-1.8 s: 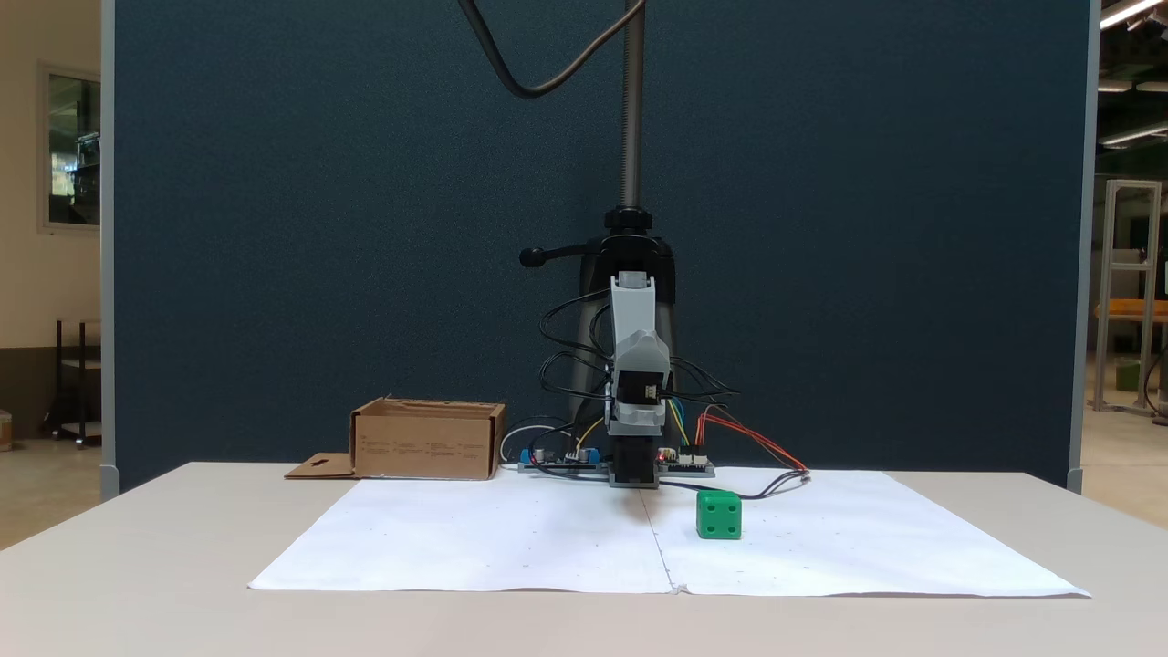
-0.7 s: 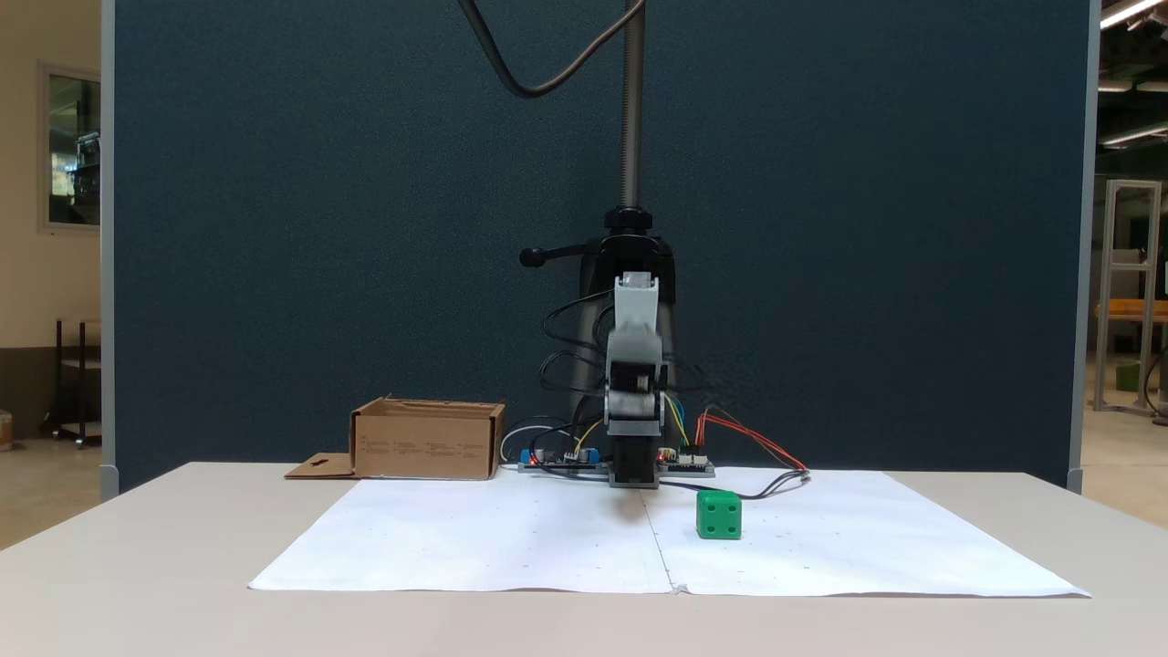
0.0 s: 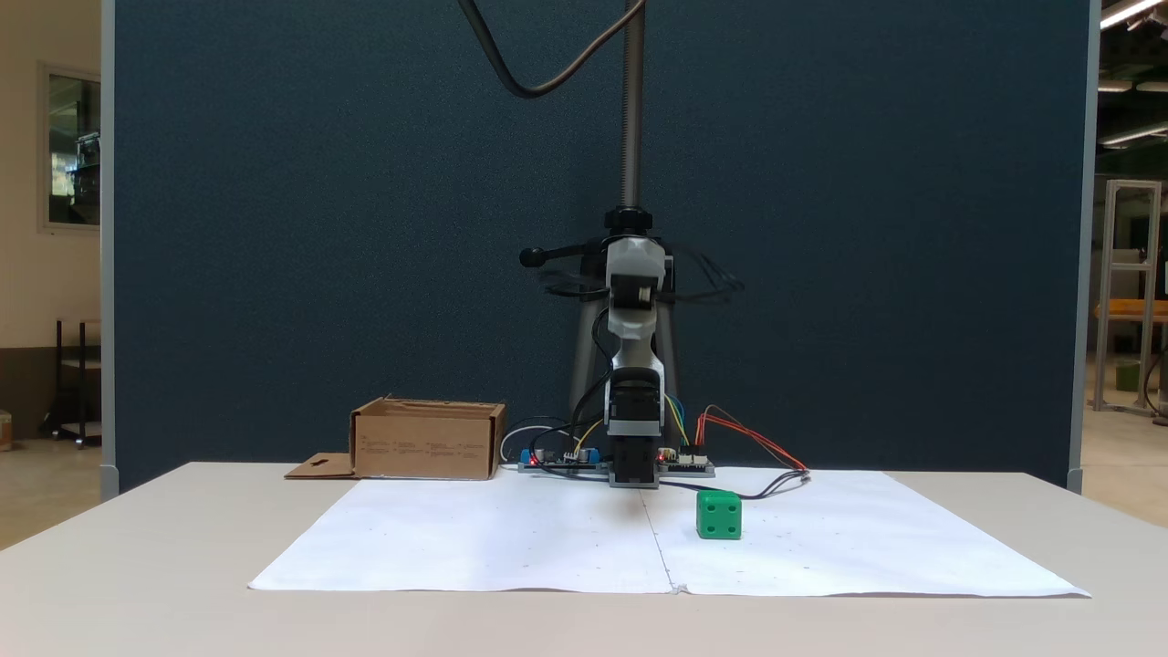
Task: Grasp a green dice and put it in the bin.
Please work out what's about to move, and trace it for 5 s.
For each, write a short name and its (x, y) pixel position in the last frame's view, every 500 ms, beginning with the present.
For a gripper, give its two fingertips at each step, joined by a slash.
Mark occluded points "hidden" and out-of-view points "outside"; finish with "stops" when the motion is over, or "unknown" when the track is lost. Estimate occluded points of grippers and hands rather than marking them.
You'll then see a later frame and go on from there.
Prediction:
robot gripper: (635, 239)/(635, 248) (650, 277)/(650, 285) (657, 319)/(656, 323) (665, 358)/(663, 359) (685, 391)/(682, 390) (710, 412)/(703, 410) (721, 420)/(711, 419) (717, 445)/(706, 443) (715, 482)/(704, 478) (715, 503)/(704, 496) (717, 522)/(706, 513)

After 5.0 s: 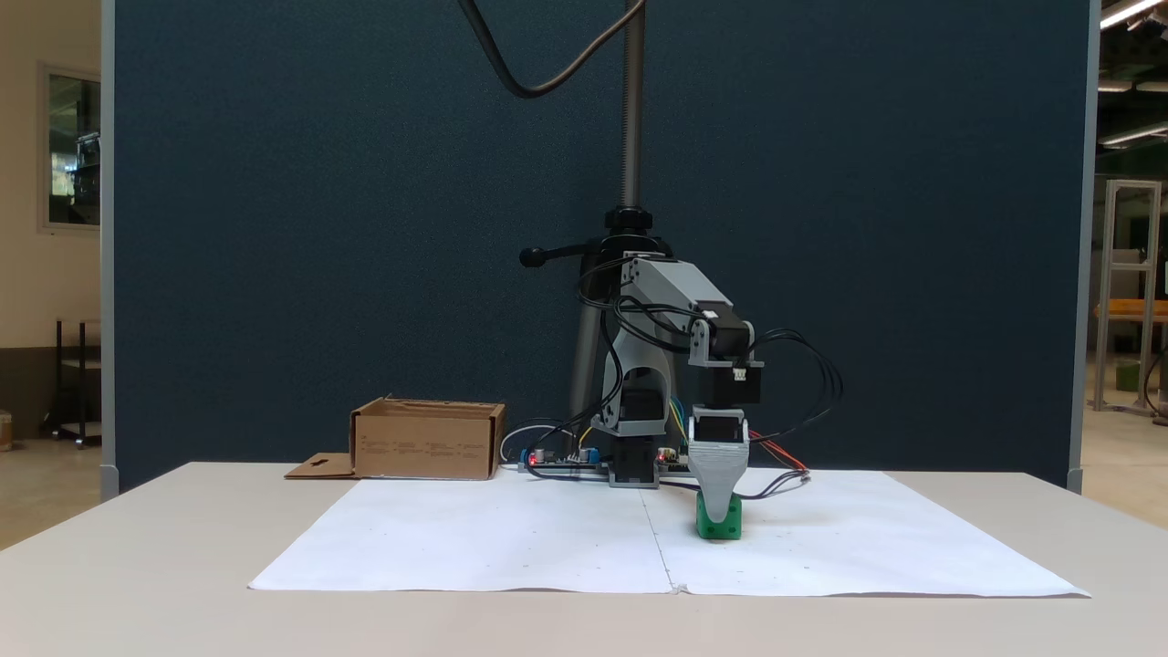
green dice: (719, 515) (719, 515) (713, 512) (720, 429) (657, 375) (514, 365) (448, 353) (441, 365) hidden hidden hidden
robot gripper: (717, 522)/(706, 513) (719, 538)/(710, 526) (711, 536)/(707, 523) (719, 450)/(715, 442) (645, 395)/(662, 390) (483, 381)/(526, 384) (418, 364)/(462, 371) (416, 376)/(460, 382) (406, 375)/(462, 387) (396, 356)/(455, 376) (427, 336)/(480, 365)

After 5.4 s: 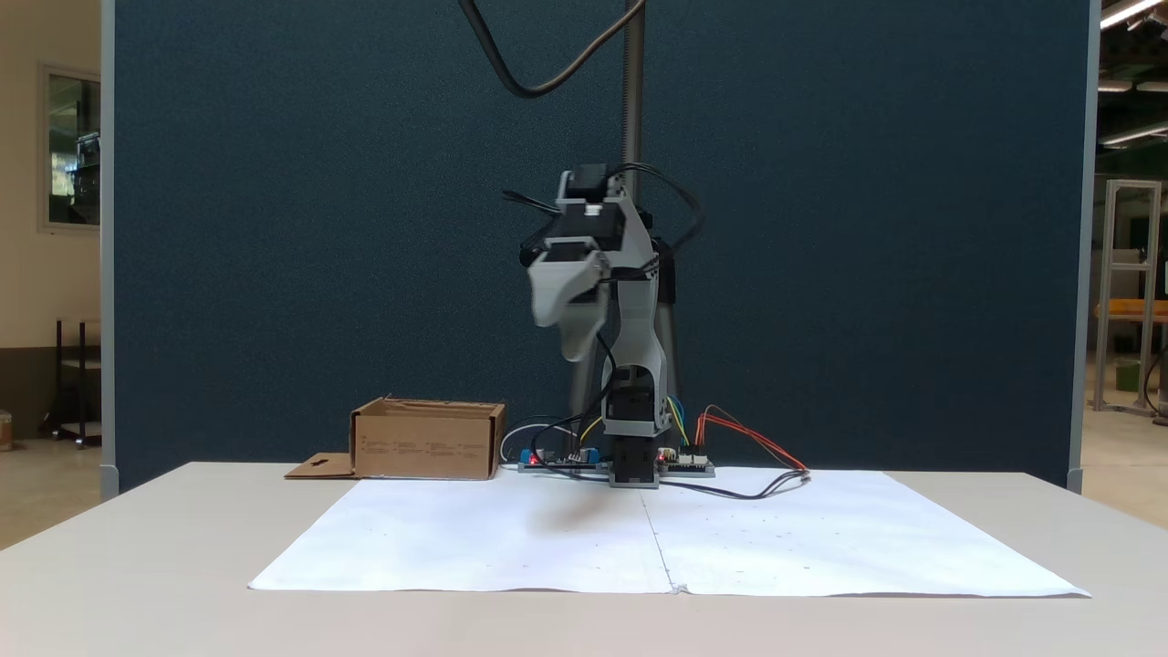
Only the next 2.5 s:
robot gripper: (542, 325)/(573, 360) (585, 394)/(602, 414) (628, 463)/(631, 469) (636, 419)/(636, 425) (635, 347)/(635, 356) (637, 358)/(637, 367)

